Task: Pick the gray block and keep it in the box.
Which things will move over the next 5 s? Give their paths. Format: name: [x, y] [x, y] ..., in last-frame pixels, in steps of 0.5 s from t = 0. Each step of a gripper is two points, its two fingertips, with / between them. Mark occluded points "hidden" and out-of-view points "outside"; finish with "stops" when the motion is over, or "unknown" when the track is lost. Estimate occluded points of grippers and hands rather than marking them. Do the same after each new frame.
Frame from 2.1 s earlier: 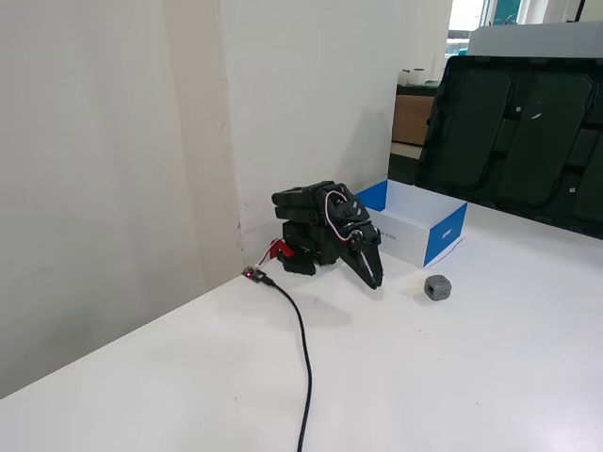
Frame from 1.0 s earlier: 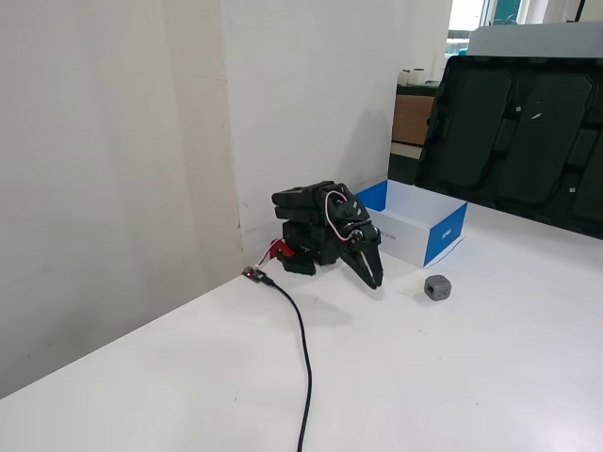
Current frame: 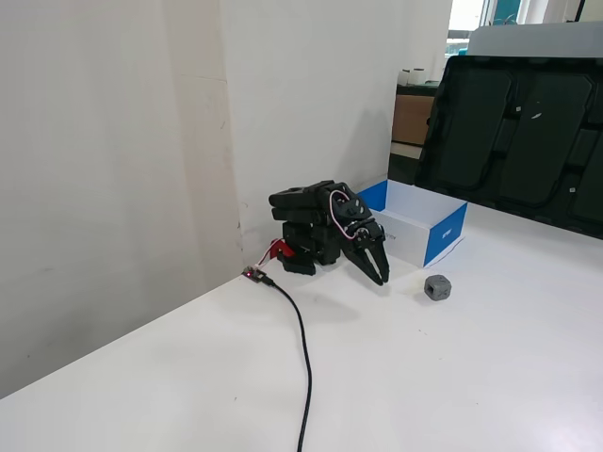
gray block: [437, 287] [437, 287] [437, 287] [437, 287] [437, 287] [437, 287] [437, 287] [436, 287] [435, 287] [438, 284] [453, 264]
gripper: [384, 286]/[384, 286] [385, 283]/[385, 283] [394, 272]/[394, 272] [402, 266]/[402, 266] [424, 267]/[430, 265] [428, 272]/[446, 267] [426, 283]/[451, 278] [424, 292]/[450, 290] [422, 294]/[444, 292] [426, 294]/[440, 293] [441, 273]/[454, 271]

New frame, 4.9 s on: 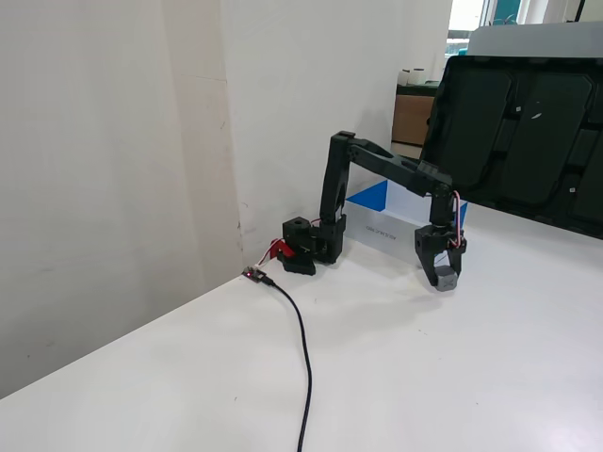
gray block: [445, 278] [444, 235] [429, 202] [414, 182] [404, 210] stops
gripper: [435, 283]/[448, 281] [455, 229]/[469, 224] [437, 184]/[448, 177] [407, 188]/[415, 182] [406, 202]/[419, 194] [421, 203]/[421, 203] [425, 225]/[425, 225] [398, 271]/[398, 271] [391, 288]/[391, 288] [388, 287]/[388, 287] [392, 282]/[392, 282]

